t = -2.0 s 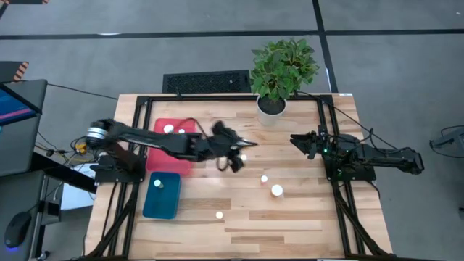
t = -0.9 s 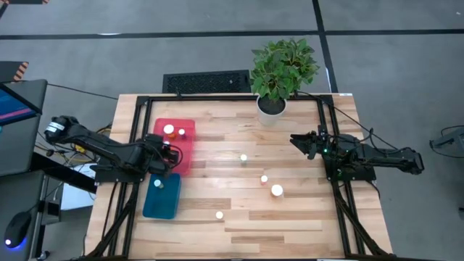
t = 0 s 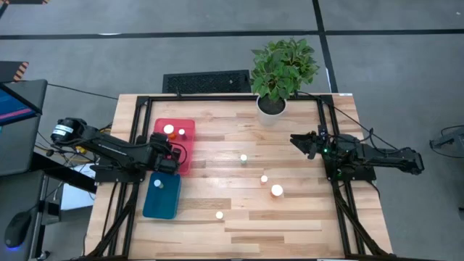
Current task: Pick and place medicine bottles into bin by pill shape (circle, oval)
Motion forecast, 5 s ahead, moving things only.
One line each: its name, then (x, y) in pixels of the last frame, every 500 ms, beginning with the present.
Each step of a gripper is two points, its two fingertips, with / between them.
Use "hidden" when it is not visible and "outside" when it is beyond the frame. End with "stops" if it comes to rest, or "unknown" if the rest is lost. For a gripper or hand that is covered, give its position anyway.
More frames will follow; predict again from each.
robot's left gripper: (163, 139)/(168, 141) (163, 140)/(168, 141) (161, 142)/(166, 143) (161, 142)/(167, 144) (159, 143)/(170, 146) (159, 142)/(172, 145) (157, 141)/(169, 144) (158, 139)/(170, 143) (168, 138)/(178, 143) (199, 136)/(204, 145) (240, 146)/(244, 160)

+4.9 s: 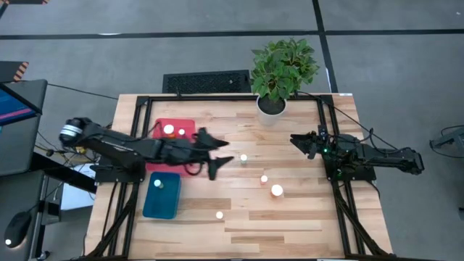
large orange pill bottle: (276, 191) hidden hidden hidden hidden (276, 191) (276, 191) (277, 192) (287, 188) (272, 160) hidden
robot's left gripper: (230, 143)/(234, 157) (273, 157)/(274, 176) (286, 177)/(282, 195) (284, 187)/(280, 204) (281, 183)/(278, 200) (279, 184)/(275, 200) (278, 186)/(275, 197) (278, 188)/(276, 198) (290, 183)/(288, 194) (276, 153)/(277, 165) (213, 119)/(220, 129)

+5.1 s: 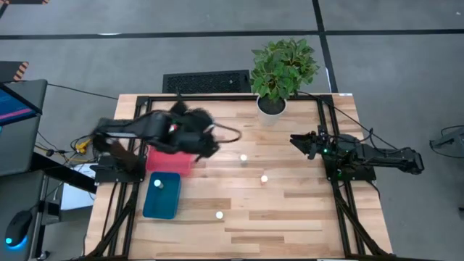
robot's left gripper: (203, 118)/(211, 127) (170, 138)/(180, 142) (171, 144)/(180, 146) (174, 142)/(183, 145) (174, 143)/(184, 146) (176, 142)/(189, 148) (175, 139)/(188, 146) (204, 132)/(216, 142) (241, 138)/(249, 151) (243, 147)/(250, 159) (241, 151)/(247, 162)

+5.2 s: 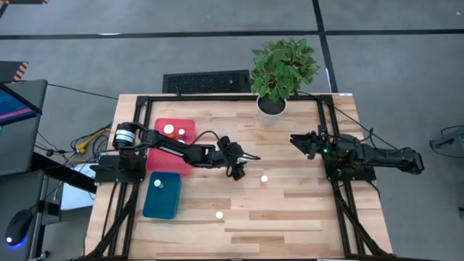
small green pill bottle: (244, 159) (242, 159) (228, 157) (214, 156) (181, 171) (172, 184) stops
robot's left gripper: (242, 152)/(246, 161) (242, 153)/(244, 159) (242, 155)/(244, 159) (223, 151)/(226, 155) (180, 168)/(183, 172) (166, 179)/(170, 184) (166, 181)/(171, 184) (167, 178)/(172, 181) (167, 178)/(171, 181) (167, 179)/(172, 182) (164, 179)/(173, 185)

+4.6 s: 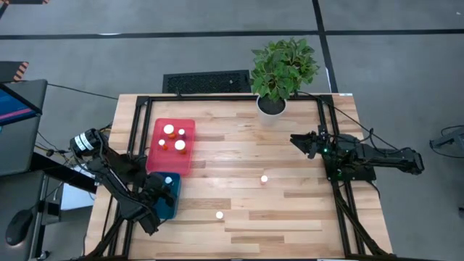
robot's left gripper: (166, 179)/(172, 183) (164, 180)/(173, 185) (163, 177)/(173, 183) (173, 176)/(182, 184) (198, 181)/(204, 193) (213, 191)/(213, 207) (222, 209)/(215, 224) (226, 208)/(219, 222) (226, 208)/(218, 222) (224, 209)/(220, 216) (222, 209)/(220, 214)

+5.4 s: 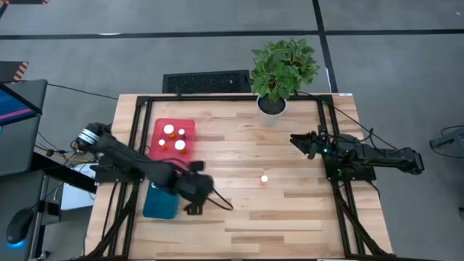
small yellow pill bottle: hidden (162, 186) (158, 193) (157, 195) (157, 196) (157, 196) (157, 196) (157, 196) hidden hidden (157, 196)
robot's left gripper: (209, 187)/(209, 193) (164, 177)/(167, 182) (156, 189)/(159, 194) (155, 190)/(158, 195) (155, 190)/(158, 195) (155, 192)/(158, 197) (153, 193)/(159, 201) (152, 193)/(159, 203) (155, 188)/(162, 198) (200, 163)/(206, 174) (247, 158)/(248, 170)

